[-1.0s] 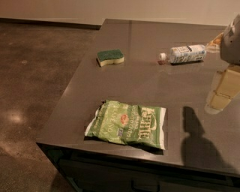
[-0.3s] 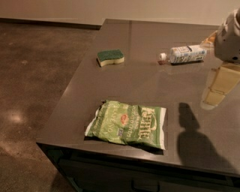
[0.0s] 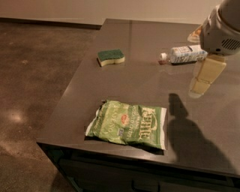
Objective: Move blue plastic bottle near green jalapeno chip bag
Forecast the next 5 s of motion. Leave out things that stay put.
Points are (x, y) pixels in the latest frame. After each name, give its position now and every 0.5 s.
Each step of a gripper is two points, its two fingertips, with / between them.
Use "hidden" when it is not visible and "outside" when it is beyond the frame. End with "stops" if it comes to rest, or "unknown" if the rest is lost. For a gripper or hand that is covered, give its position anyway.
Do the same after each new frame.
robot gripper: (194, 95)/(190, 39) (182, 82)/(178, 33) (178, 70)/(174, 28) (178, 69)/(175, 30) (178, 68)/(176, 32) (179, 67)/(176, 34) (179, 68)/(176, 35) (179, 69)/(175, 37) (179, 71)/(173, 39) (177, 67)/(173, 49) (177, 64)/(173, 50)

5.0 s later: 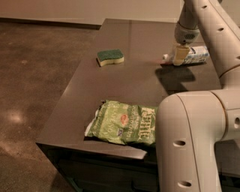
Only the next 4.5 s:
clear plastic bottle with blue label: (187, 55) (188, 54) (185, 54) (181, 56) (174, 61) (165, 78) (155, 97) (147, 101) (143, 100) (141, 102)
robot gripper: (177, 64)/(173, 50) (178, 62)/(174, 47) (175, 62)/(171, 47) (171, 64)/(166, 48) (165, 71)/(158, 52) (158, 89)/(148, 68) (147, 111)/(136, 89) (139, 116)/(128, 93) (135, 115)/(123, 92) (139, 121)/(121, 85)

